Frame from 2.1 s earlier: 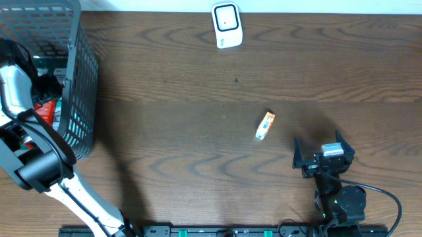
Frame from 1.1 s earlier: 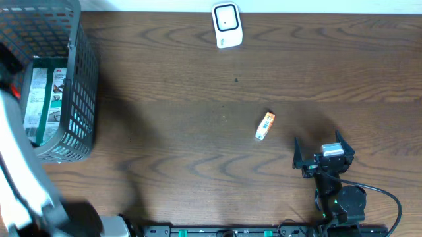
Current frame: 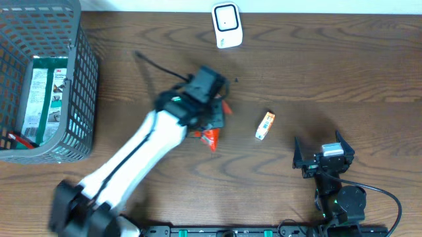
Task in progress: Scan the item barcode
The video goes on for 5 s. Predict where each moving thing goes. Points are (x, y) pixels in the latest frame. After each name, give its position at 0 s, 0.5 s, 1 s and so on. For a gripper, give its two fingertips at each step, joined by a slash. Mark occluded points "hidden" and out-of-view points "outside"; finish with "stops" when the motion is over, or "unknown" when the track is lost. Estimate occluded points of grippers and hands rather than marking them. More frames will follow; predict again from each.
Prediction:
red snack pouch: (212, 125) (219, 137) (218, 138) (218, 136) (218, 135) (218, 135) (219, 134) (218, 134) (222, 134) (234, 135) (246, 136)
robot's left gripper: (213, 118)/(214, 118) (210, 123)/(234, 122) (229, 124)/(231, 124) (225, 130)/(227, 130) (220, 113)/(224, 114) (208, 137)/(213, 138) (205, 133)/(214, 134) (192, 120)/(202, 121) (191, 134)/(200, 134) (208, 136)/(218, 136) (217, 138)/(227, 139)

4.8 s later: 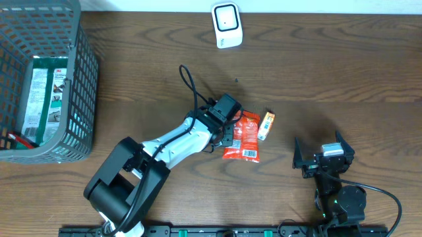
red snack pouch: (243, 136) (249, 137) stops
robot's left gripper: (215, 137)/(224, 137) (222, 139)/(231, 140) (221, 141)/(233, 143) (188, 98)/(210, 100) (72, 63)/(98, 48) (18, 92)/(38, 70) (42, 128)/(56, 106) (49, 148)/(56, 125) (56, 151)/(59, 129) (67, 150)/(71, 129) (67, 141)/(68, 137)

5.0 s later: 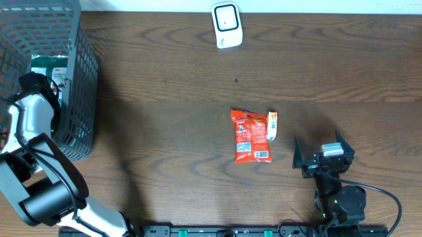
robot's left gripper: (67, 141)/(68, 137) (58, 132)/(58, 131) (31, 129)/(32, 99) (55, 145)/(61, 118) (65, 146)/(70, 125) (56, 136)/(60, 122) (20, 129)/(24, 96) (53, 143)/(62, 111) (68, 147)/(77, 121) (70, 140)/(75, 128) (37, 115)/(41, 101)

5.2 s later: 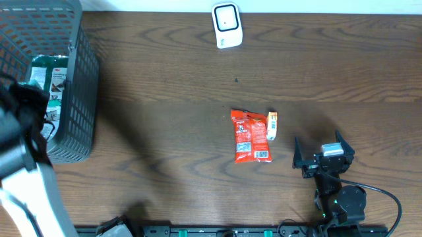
light teal packet: (24, 93) (81, 108) (162, 115) (190, 124) (214, 132) stops
robot's left gripper: (29, 102)/(33, 88) (99, 115)/(108, 105) (178, 126)/(190, 122) (211, 139)/(224, 138) (204, 138)/(228, 135) (212, 122)/(213, 122) (210, 130)/(211, 130) (207, 121)/(210, 121) (193, 125)/(197, 125) (195, 120)/(200, 120) (203, 119)/(209, 119)

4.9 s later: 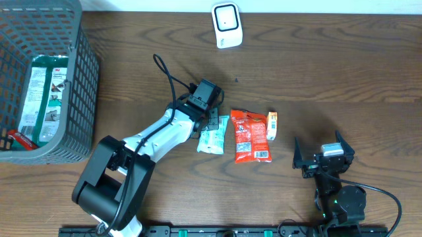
light teal packet: (214, 134) (213, 134) (217, 141) stops
thin red sachet: (24, 141) (24, 141) (24, 141) (24, 141) (24, 141) (24, 141) (24, 141) (24, 141) hidden hidden (44, 147)
robot's left gripper: (202, 119)/(208, 119) (204, 119)/(209, 119) (206, 131)/(212, 131) (206, 133)/(214, 133) (159, 75)/(185, 71) (46, 68)/(70, 48) outside/(15, 106) (10, 148)/(30, 120) (21, 153)/(41, 128) (28, 151)/(47, 126) (36, 145)/(48, 130)

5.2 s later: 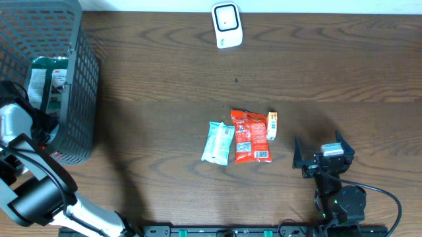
thin red sachet: (44, 147) (44, 147) (51, 143) (64, 137) (67, 137) (67, 138) (67, 142) (38, 116) (87, 120) (137, 125) (186, 129)
robot's left gripper: (36, 146)/(49, 130) (39, 149)/(51, 133) (49, 138)/(50, 136) (24, 109)/(25, 108) (22, 116)/(28, 105) (50, 141)/(62, 121) (61, 138)/(64, 133) (29, 107)/(29, 106) (48, 98)/(49, 97) (156, 113)/(157, 113) (182, 122)/(183, 121)

